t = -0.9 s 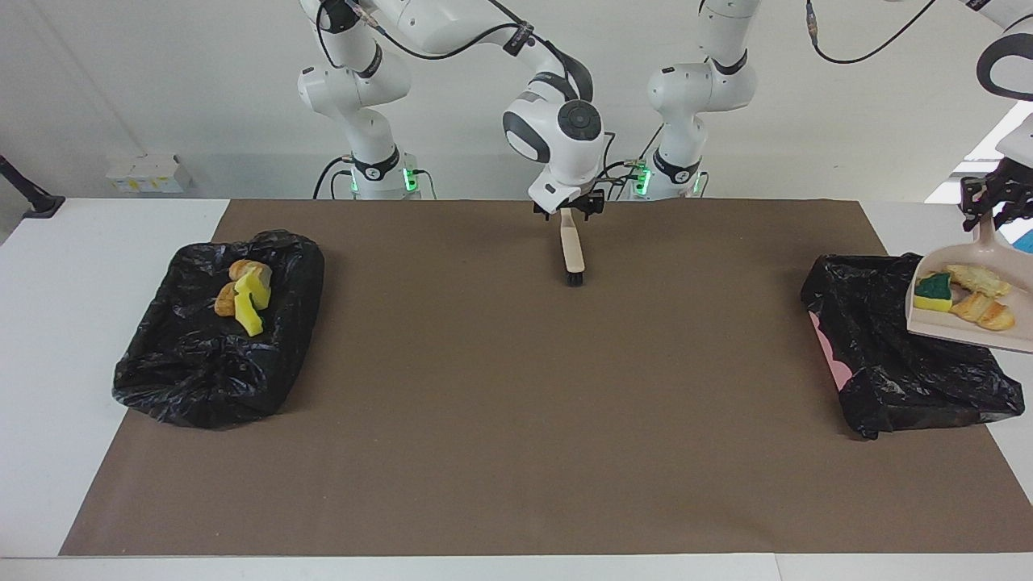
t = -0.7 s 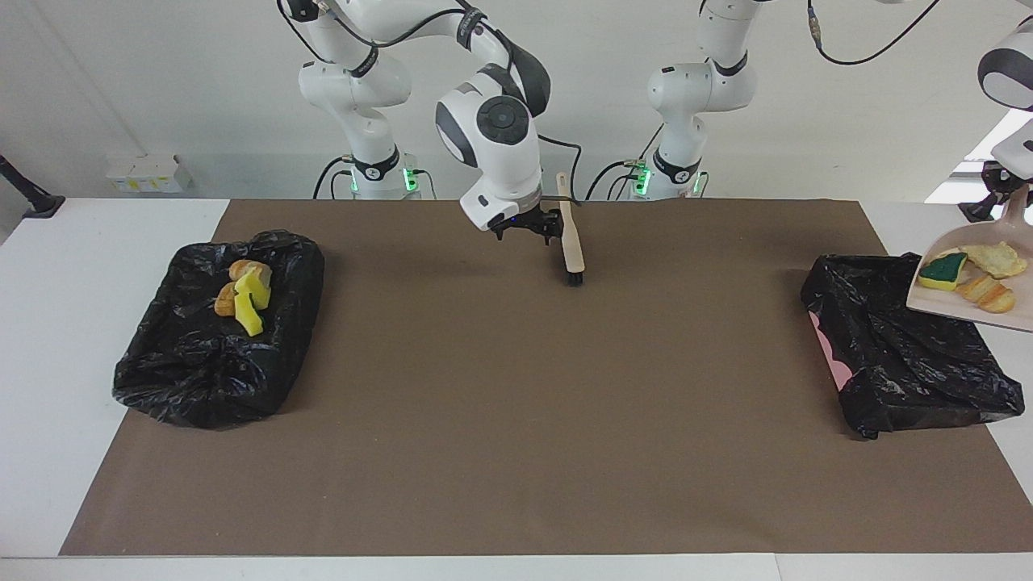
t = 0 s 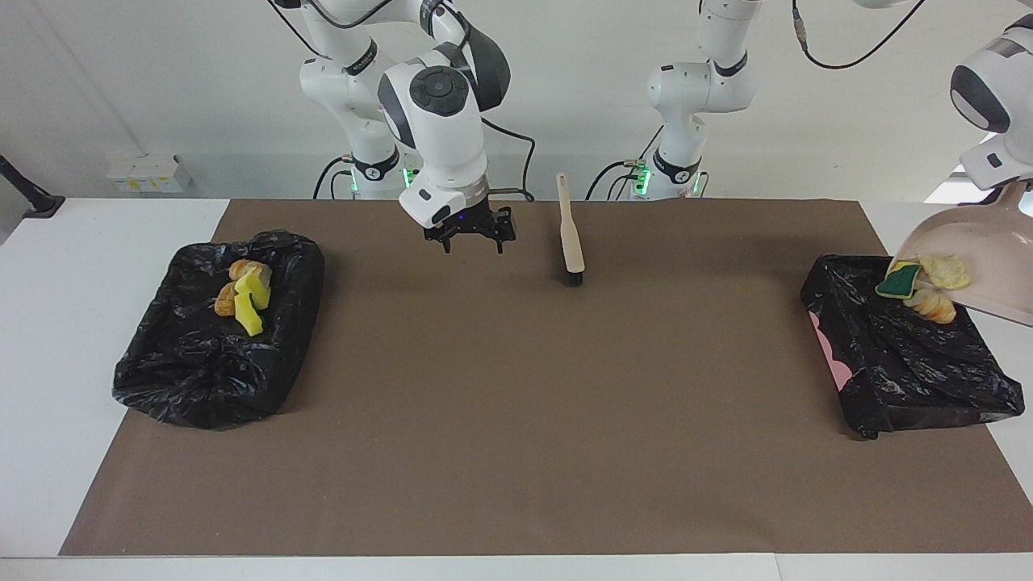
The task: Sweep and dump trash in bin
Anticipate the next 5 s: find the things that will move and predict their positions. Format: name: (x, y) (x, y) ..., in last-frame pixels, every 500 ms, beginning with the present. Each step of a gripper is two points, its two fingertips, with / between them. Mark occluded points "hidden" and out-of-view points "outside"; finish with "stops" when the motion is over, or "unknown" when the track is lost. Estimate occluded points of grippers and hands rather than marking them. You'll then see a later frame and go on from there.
beige dustpan: (976, 260) (966, 251) (942, 259) (840, 309) (745, 352) (644, 389) (613, 394) (611, 395) (600, 391) stops
pale yellow food scrap: (944, 271) (930, 312) stops
golden bread piece: (931, 303) (922, 326) hidden hidden hidden hidden hidden hidden hidden hidden hidden
robot's left gripper: (1008, 176)/(1030, 179) (1021, 155)/outside (959, 182)/(980, 185) (836, 232)/(855, 235) (741, 278)/(758, 280) (632, 321)/(647, 322) (596, 329)/(611, 329) (589, 331)/(603, 331) (582, 331)/(606, 331) (609, 334)/(655, 333) (728, 283)/(782, 282)
robot's right gripper: (447, 250)/(495, 250) (372, 251)/(425, 247) (269, 258)/(327, 253) (254, 213)/(313, 214) stops

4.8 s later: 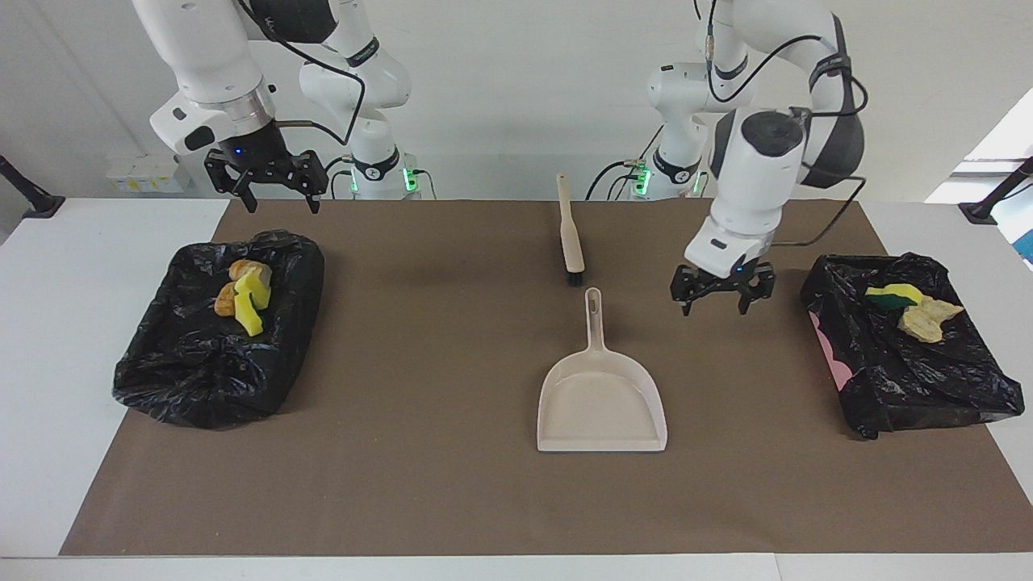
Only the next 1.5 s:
robot's left gripper: (690, 310)/(742, 308) (778, 227)/(837, 229) (806, 197)/(868, 201) (805, 196)/(867, 200)

